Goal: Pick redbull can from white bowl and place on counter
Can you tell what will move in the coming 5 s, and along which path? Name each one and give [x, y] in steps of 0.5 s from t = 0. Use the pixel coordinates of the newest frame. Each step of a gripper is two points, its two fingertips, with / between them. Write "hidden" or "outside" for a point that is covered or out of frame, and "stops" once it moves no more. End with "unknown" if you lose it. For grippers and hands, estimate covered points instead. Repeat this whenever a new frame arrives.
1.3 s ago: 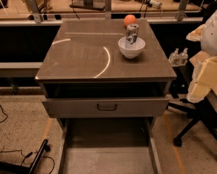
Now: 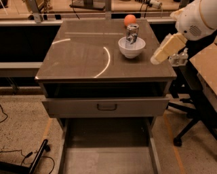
robot gripper with cream fingers: [155, 62]/[156, 55] [149, 57]/[151, 50] [144, 51]/[146, 44] [134, 44]/[137, 37] [130, 40]/[133, 35] [126, 41]/[130, 35] [123, 42]/[127, 35] [123, 38]/[127, 33] [124, 35]/[126, 32] stops

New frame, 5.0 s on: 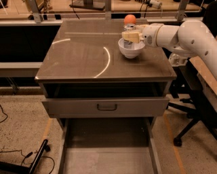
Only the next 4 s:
Red Bull can: [129, 39] [127, 26] [121, 19] [111, 17] [101, 21] [96, 29] [94, 36] [93, 40] [92, 41]
robot gripper with cream fingers: [123, 35]/[125, 32] [121, 22]/[123, 18] [113, 13]/[115, 10] [102, 11]/[105, 8] [92, 15]/[95, 12] [88, 22]/[91, 19] [86, 30]/[88, 27] [86, 34]/[88, 30] [84, 35]/[87, 32]

